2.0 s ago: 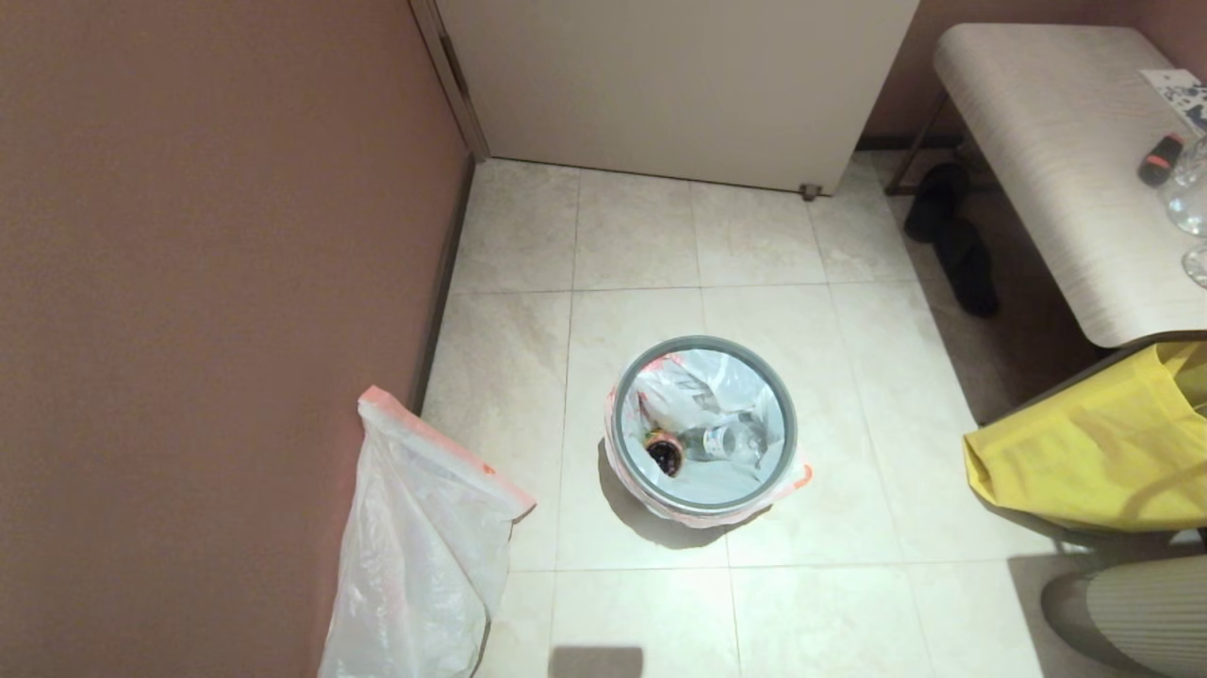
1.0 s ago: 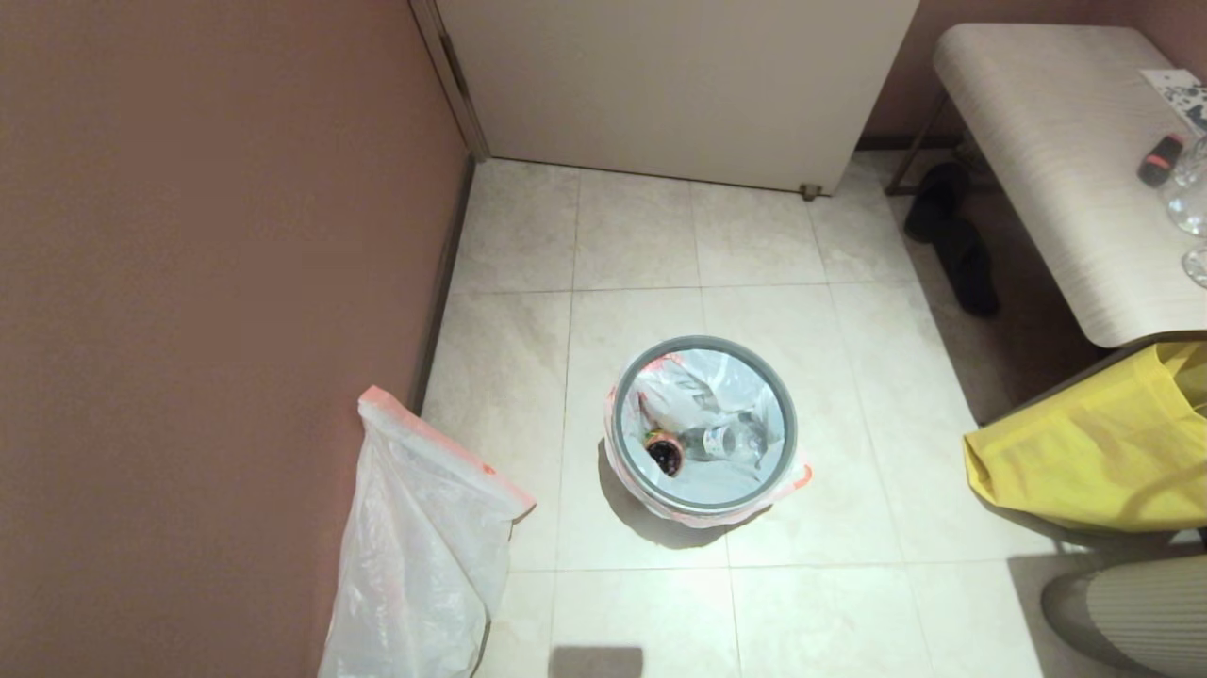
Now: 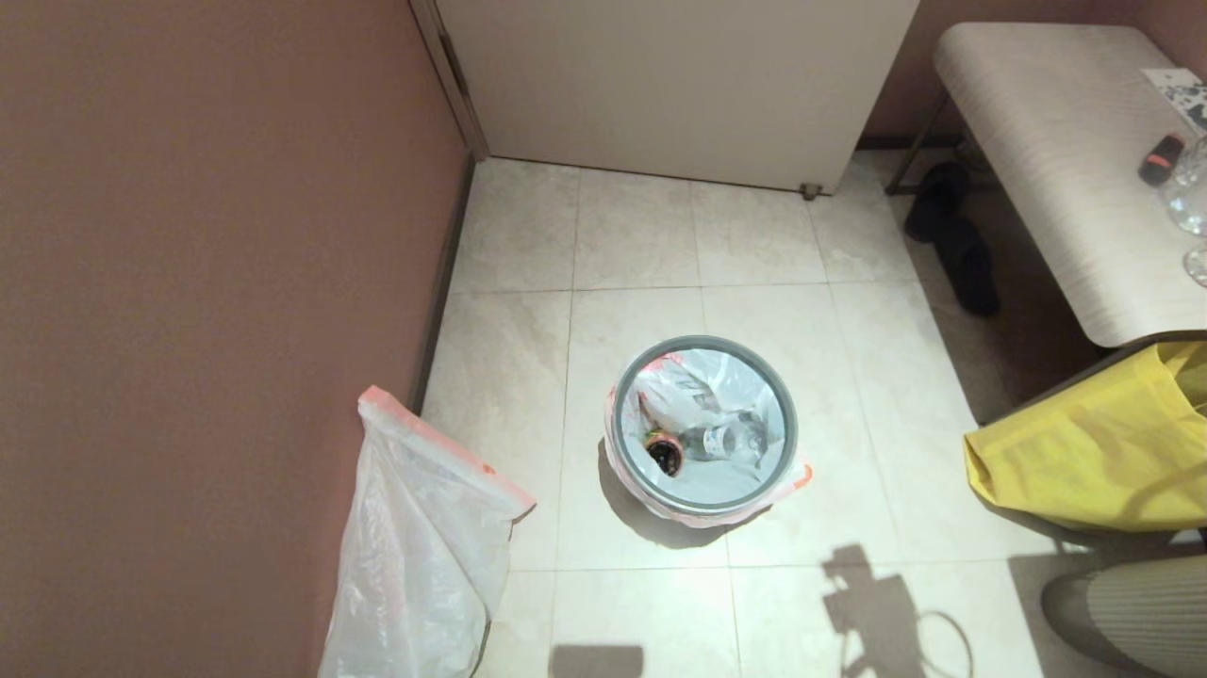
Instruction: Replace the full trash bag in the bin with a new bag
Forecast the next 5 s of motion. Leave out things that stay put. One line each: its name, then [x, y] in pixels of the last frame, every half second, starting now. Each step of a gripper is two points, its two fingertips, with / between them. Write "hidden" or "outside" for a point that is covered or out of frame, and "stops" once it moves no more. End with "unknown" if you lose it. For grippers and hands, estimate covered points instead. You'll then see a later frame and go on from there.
robot's right gripper: outside [1021, 395]/[1024, 394] [882, 443]/[884, 442] [791, 431]/[813, 423] [764, 418]/[815, 396] [788, 411]/[789, 411] [790, 407]/[791, 407] [769, 411]/[809, 396] [781, 407]/[807, 397] [794, 405]/[797, 403] [797, 399]/[801, 397]

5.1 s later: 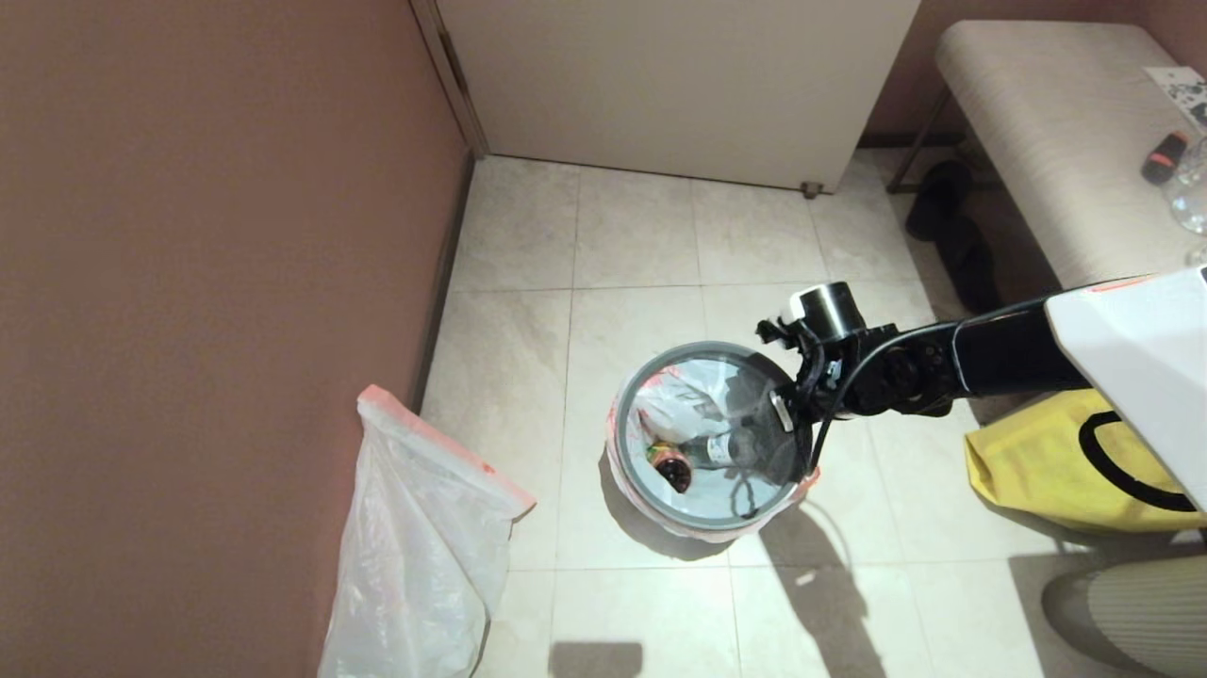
gray plastic ring: [713, 433] [762, 420] [857, 396] [983, 362] [941, 387] [880, 456] [849, 497] [847, 504] stops
robot's right gripper: [798, 398]/[802, 396] [826, 378]/[830, 376] [991, 324]/[997, 323] [1128, 314]/[1135, 313] [1037, 349]/[1043, 349] [968, 436]/[971, 436] [925, 482]/[961, 478] [967, 483]/[1008, 481] [1022, 485]/[1024, 485] [995, 499]/[997, 499] [910, 489]/[913, 490]

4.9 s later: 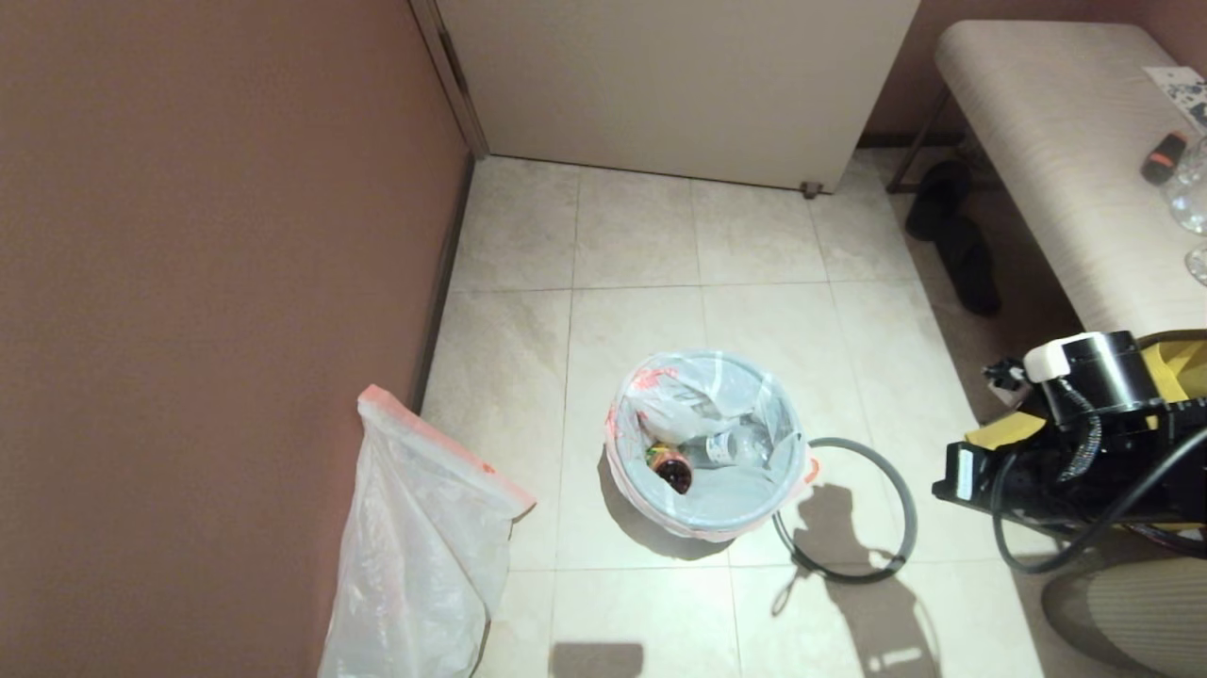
full white trash bag: [707, 446] [707, 446] [707, 446] [707, 446] [703, 444] [703, 443] [710, 443] [718, 442] [722, 439] [733, 439] [735, 444]
black trash bin: [705, 448] [705, 448] [705, 448] [705, 448] [703, 446] [703, 445] [708, 445] [716, 446] [722, 443] [736, 446] [756, 456]
robot's right gripper: [935, 488]/[937, 489] [833, 459]/[867, 468] [811, 470]/[864, 484] [800, 463]/[858, 479] [793, 463]/[854, 478] [787, 461]/[833, 470] [814, 463]/[815, 463] [818, 436]/[819, 436] [820, 418]/[821, 419] [813, 408]/[815, 408] [806, 391]/[807, 392]

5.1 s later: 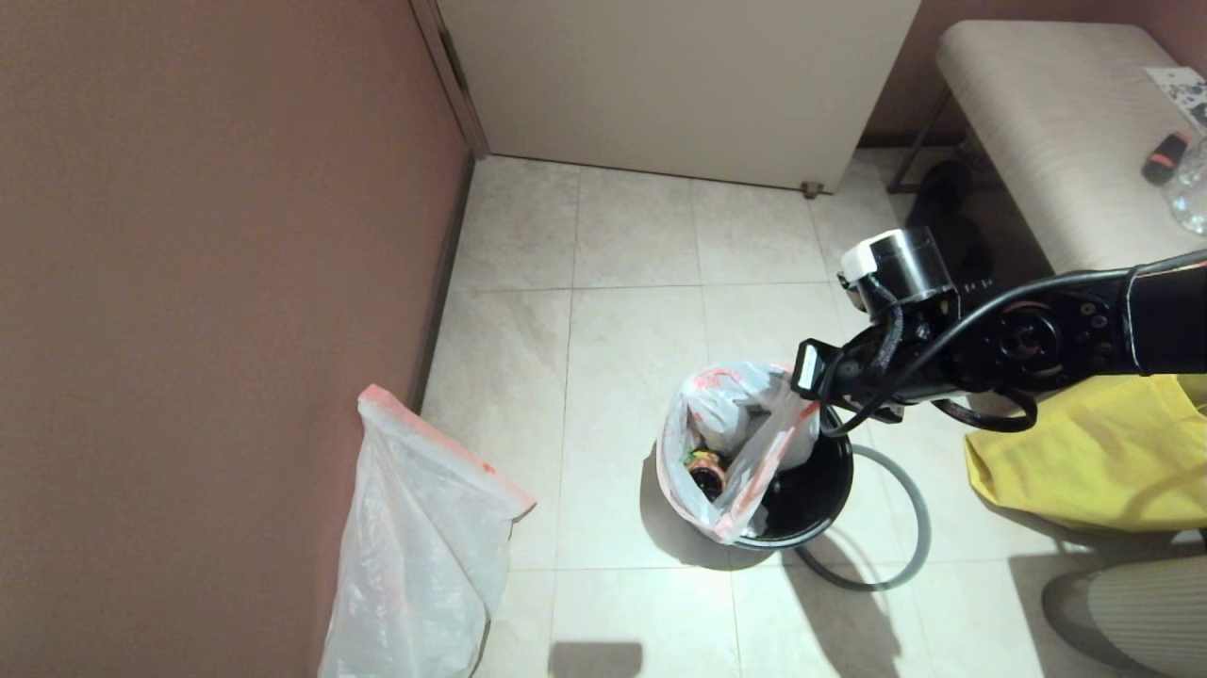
full white trash bag: [736, 444] [734, 432] [742, 410] [776, 374] [852, 291] [933, 218] [1005, 235] [938, 293] [886, 305] [858, 324] [861, 330]
robot's right gripper: [803, 388]/[805, 389] [790, 364]/[792, 365] [784, 331]/[785, 332] [840, 219]/[842, 220] outside outside outside [1114, 30]/[1116, 31] [1023, 163]/[1025, 164] [947, 279]/[953, 281] [927, 286]/[968, 298]

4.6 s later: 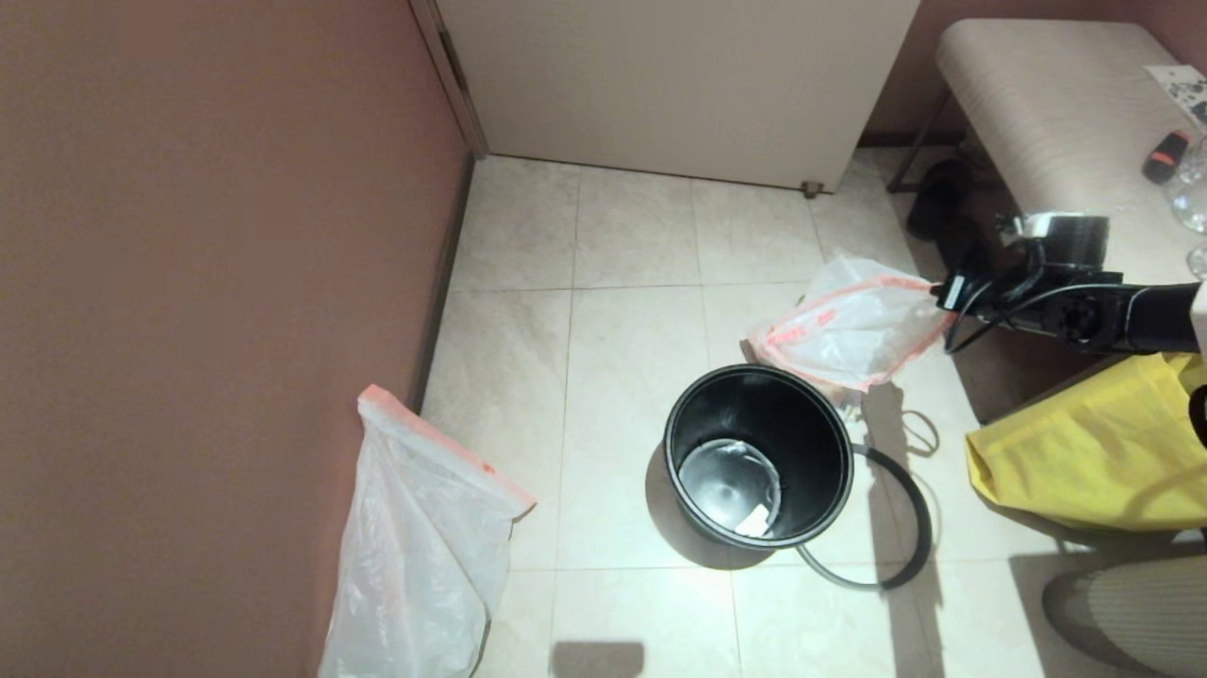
full white trash bag: [853, 328] [863, 331] [873, 333] stops
robot's left gripper: outside outside outside outside outside outside outside outside outside outside [58, 493]/[61, 493]
robot's right gripper: [935, 288]/[950, 292] [933, 282]/[981, 296] [982, 307]/[1062, 324] [1045, 356]/[1097, 369] [1175, 446]/[1177, 447] outside outside outside outside outside outside

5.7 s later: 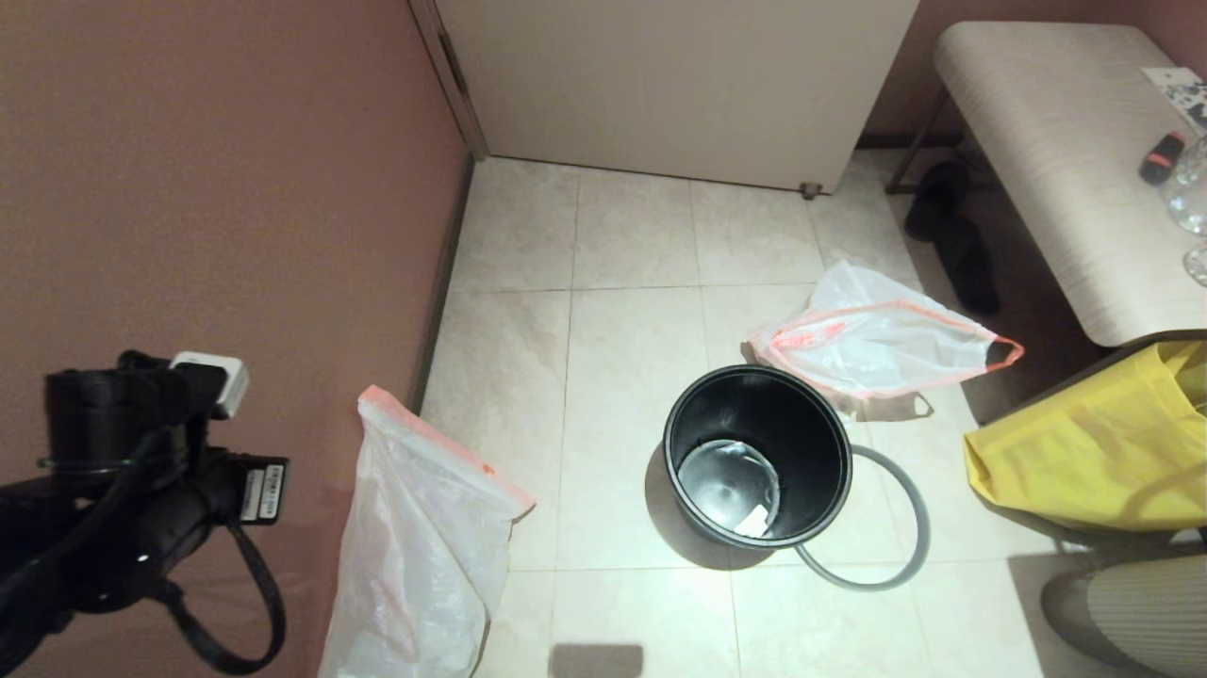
empty white trash bag: [419, 552] [419, 552] [419, 552] [419, 552] [419, 552] [419, 552] [412, 549] [408, 549] [447, 563] stops
robot's left gripper: [234, 462]/[236, 462] [314, 482]/[359, 477] [333, 494]/[401, 480] [357, 511]/[427, 486] [371, 542]/[429, 521] [407, 538]/[408, 537] [387, 554]/[388, 553] [370, 514]/[371, 514] [382, 468]/[384, 468] [357, 566]/[359, 566] [401, 613]/[419, 612]

